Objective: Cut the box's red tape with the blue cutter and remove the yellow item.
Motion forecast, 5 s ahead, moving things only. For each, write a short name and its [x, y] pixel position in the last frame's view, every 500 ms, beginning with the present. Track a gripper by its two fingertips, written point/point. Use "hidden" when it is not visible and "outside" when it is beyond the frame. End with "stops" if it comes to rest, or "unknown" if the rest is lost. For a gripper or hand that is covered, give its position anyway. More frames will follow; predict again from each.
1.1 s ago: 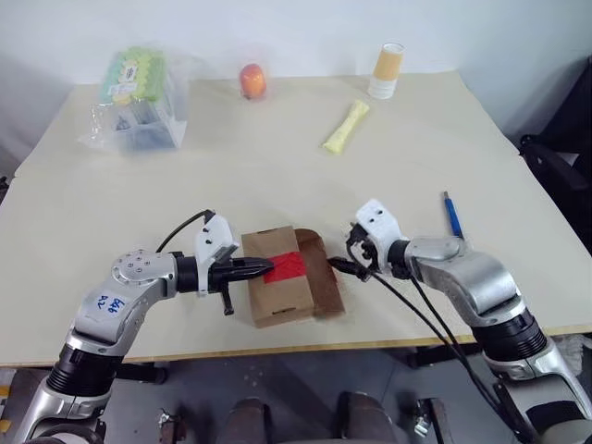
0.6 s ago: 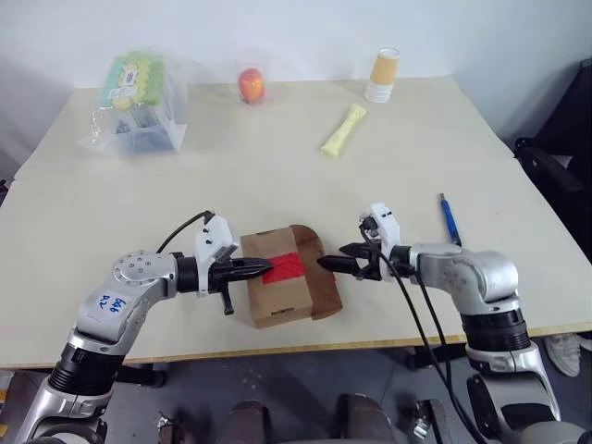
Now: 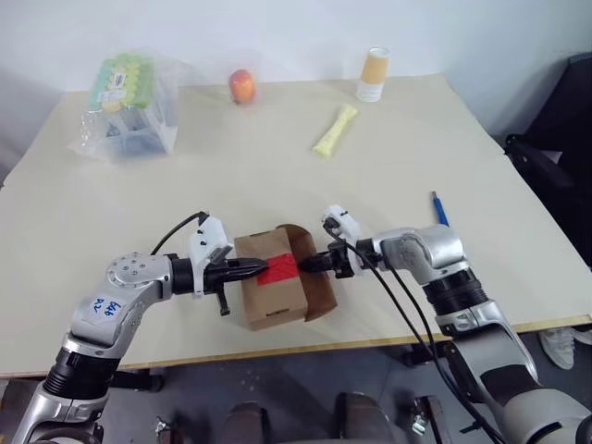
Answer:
cardboard box with red tape: [285, 276] [313, 246] [337, 222] [332, 226] [322, 223] [323, 225] [325, 237] [328, 248] [324, 251] [334, 250] [332, 248]
yellow plush toy: hidden hidden hidden hidden hidden hidden [278, 254] [287, 264] [290, 265] stops
left gripper: [268, 263]/[268, 265] [279, 259]/[279, 261] [293, 253]/[293, 256] [280, 256]/[280, 259] [306, 202]/[306, 204] [280, 217]/[280, 220] [260, 238]/[260, 241] [248, 244]/[258, 258] [188, 255]/[209, 279] [153, 240]/[179, 270] [263, 223]/[270, 262]
right gripper: [298, 265]/[302, 263] [321, 234]/[326, 232] [340, 208]/[344, 208] [335, 210]/[339, 210] [324, 208]/[327, 208] [346, 207]/[349, 206] [358, 223]/[361, 223] [354, 242]/[359, 242] [392, 241]/[402, 201] [413, 270]/[430, 218] [407, 288]/[426, 234]

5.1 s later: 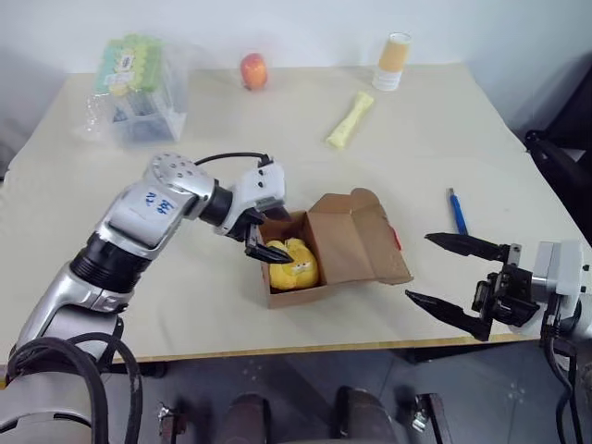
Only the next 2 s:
cardboard box with red tape: [331, 248] [340, 248] [335, 229] stops
yellow plush toy: [292, 265] [301, 265] [323, 186] [198, 216] [155, 233]
left gripper: [291, 220]/[294, 261] [306, 248]/[302, 277] [310, 178]/[313, 183] [180, 209]/[200, 216] [117, 244]/[149, 262]
right gripper: [404, 290]/[424, 236] [408, 291]/[434, 240] [398, 286]/[420, 231] [365, 285]/[376, 229] [365, 275]/[374, 221]

